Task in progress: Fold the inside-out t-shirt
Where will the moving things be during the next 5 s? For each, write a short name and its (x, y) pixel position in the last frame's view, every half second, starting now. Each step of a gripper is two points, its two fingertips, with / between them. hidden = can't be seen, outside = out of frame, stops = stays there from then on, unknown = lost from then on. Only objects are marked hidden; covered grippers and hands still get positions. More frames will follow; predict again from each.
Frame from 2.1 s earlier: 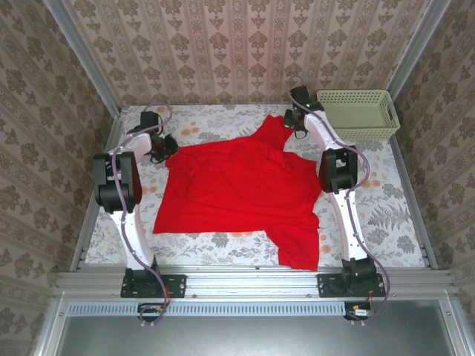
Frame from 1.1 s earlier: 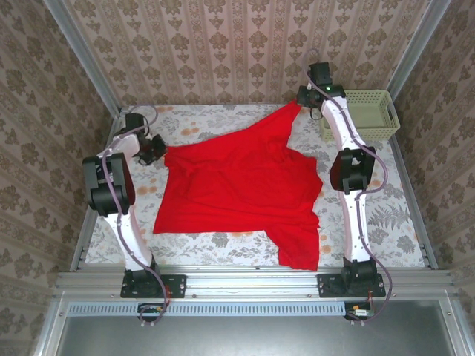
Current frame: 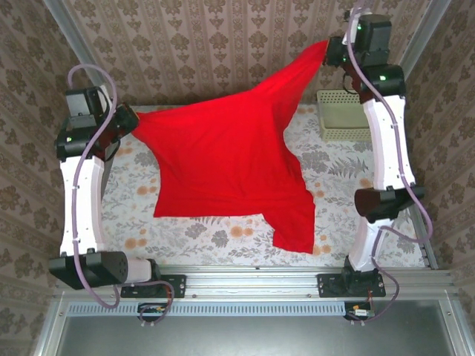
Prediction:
red t-shirt: (237, 154) (256, 155) (265, 163) (241, 193) (240, 194) (237, 188) (237, 191) (237, 198) (236, 201) stops
robot's left gripper: (133, 117)/(133, 116) (116, 138)/(116, 138) (112, 121)/(112, 121) (159, 140)/(159, 140) (161, 144)/(161, 144) (156, 137)/(157, 137) (159, 143)/(159, 143) (159, 162)/(159, 162) (154, 169)/(154, 169) (140, 180)/(149, 172) (162, 158)/(171, 152)
robot's right gripper: (334, 42)/(335, 42) (404, 37)/(405, 37) (460, 9)/(461, 9) (316, 74)/(316, 74) (288, 81)/(288, 81) (285, 73)/(285, 73) (278, 95)/(279, 95) (286, 122)/(287, 122) (304, 145)/(305, 145) (298, 162)/(316, 163) (270, 138)/(285, 140)

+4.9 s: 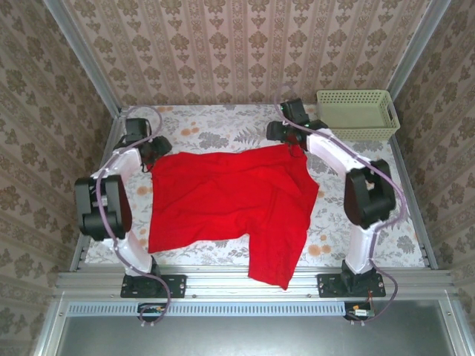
red t-shirt: (237, 202) (235, 202) (235, 200) (234, 199) (234, 197) (233, 191) stops
robot's left gripper: (157, 154)/(166, 147) (160, 167)/(167, 159) (154, 168)/(164, 157) (155, 164)/(167, 153) (155, 167)/(166, 155) (148, 164)/(163, 150) (143, 213)/(161, 197) (148, 237)/(162, 223) (155, 222)/(158, 218) (158, 216)/(159, 216) (158, 216)/(158, 216)
robot's right gripper: (273, 132)/(289, 134) (284, 144)/(296, 149) (298, 137)/(303, 140) (271, 135)/(279, 137) (291, 136)/(297, 139) (293, 124)/(303, 127) (286, 173)/(300, 174) (291, 204)/(307, 205) (282, 229)/(297, 226) (281, 258)/(295, 253) (286, 261)/(292, 259)

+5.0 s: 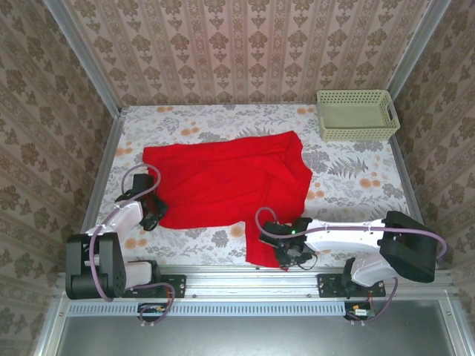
red t-shirt: (233, 189) (233, 185) (231, 175) (232, 166) stops
robot's left gripper: (158, 216)/(159, 216) (159, 216)/(159, 216) (154, 189)/(154, 189) (157, 177)/(157, 176) (152, 172)/(157, 165) (156, 184)/(168, 172) (156, 191)/(167, 179) (155, 179)/(170, 167) (162, 166)/(174, 156) (158, 170)/(172, 160) (154, 177)/(167, 165)
robot's right gripper: (285, 261)/(292, 259) (300, 238)/(300, 238) (296, 178)/(296, 178) (286, 135)/(287, 135) (283, 129)/(291, 128) (282, 157)/(297, 157) (290, 169)/(303, 172) (291, 155)/(311, 158) (281, 146)/(305, 147) (284, 153)/(305, 154) (288, 154)/(297, 155)

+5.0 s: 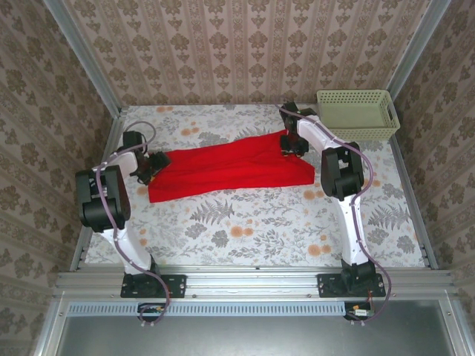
red t-shirt: (233, 165) (246, 175) (250, 182) (241, 186) (228, 189) (225, 191) (224, 191) stops
robot's left gripper: (154, 177)/(167, 165) (163, 185)/(178, 174) (173, 195)/(190, 183) (175, 195)/(186, 186) (183, 198)/(191, 193) (185, 200)/(191, 195) (168, 202)/(181, 193) (207, 189)/(227, 187) (204, 184)/(212, 184) (172, 174)/(182, 172) (186, 182)/(197, 179)
robot's right gripper: (289, 155)/(296, 155) (305, 156)/(306, 156) (308, 142)/(309, 142) (266, 146)/(266, 145) (227, 163)/(227, 163) (210, 173)/(211, 172) (219, 165)/(233, 159) (266, 182)/(282, 179) (264, 177)/(282, 175) (257, 183)/(275, 180) (236, 194)/(253, 189)

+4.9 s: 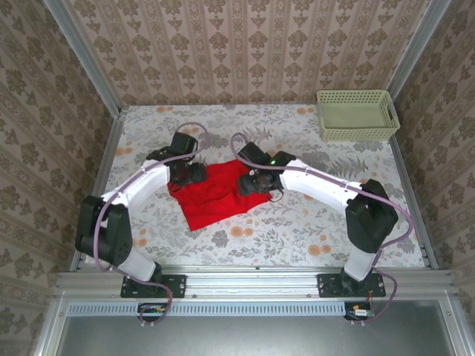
red t-shirt: (220, 191) (220, 191) (216, 191) (213, 191) (212, 191) (212, 191) (211, 192) (208, 194) (211, 193) (217, 191) (215, 191)
robot's left gripper: (187, 179)/(201, 176) (190, 177)/(193, 176) (184, 163)/(184, 163) (175, 168)/(177, 165) (168, 176)/(179, 168) (175, 176)/(184, 170) (172, 162)/(172, 161) (164, 193)/(165, 192) (164, 184)/(165, 183) (167, 179)/(167, 178) (166, 158)/(175, 154)
robot's right gripper: (244, 189)/(262, 185) (216, 201)/(231, 197) (211, 202)/(212, 202) (198, 214)/(199, 213) (214, 193)/(228, 184) (242, 179)/(258, 175) (248, 177)/(264, 175) (244, 184)/(258, 183) (247, 190)/(247, 190) (254, 178)/(254, 178) (261, 179)/(272, 176)

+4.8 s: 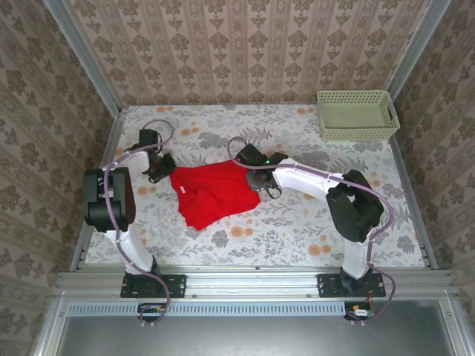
red t-shirt: (216, 192) (214, 190) (217, 188) (222, 187) (225, 187) (228, 182) (235, 188) (236, 188) (236, 188) (233, 193) (227, 201)
robot's left gripper: (170, 171)/(171, 171) (163, 181)/(179, 175) (181, 216)/(192, 213) (176, 209)/(176, 208) (182, 197)/(191, 194) (195, 177)/(202, 175) (188, 169)/(204, 164) (191, 187)/(203, 179) (193, 186)/(203, 179) (194, 185)/(200, 180) (196, 184)/(204, 178)
robot's right gripper: (259, 182)/(265, 180) (246, 169)/(259, 166) (230, 174)/(243, 171) (252, 179)/(264, 178) (254, 178)/(268, 175) (253, 202)/(266, 199) (253, 176)/(271, 175) (248, 159)/(264, 158) (242, 160)/(254, 159) (246, 167)/(249, 167) (247, 177)/(250, 177)

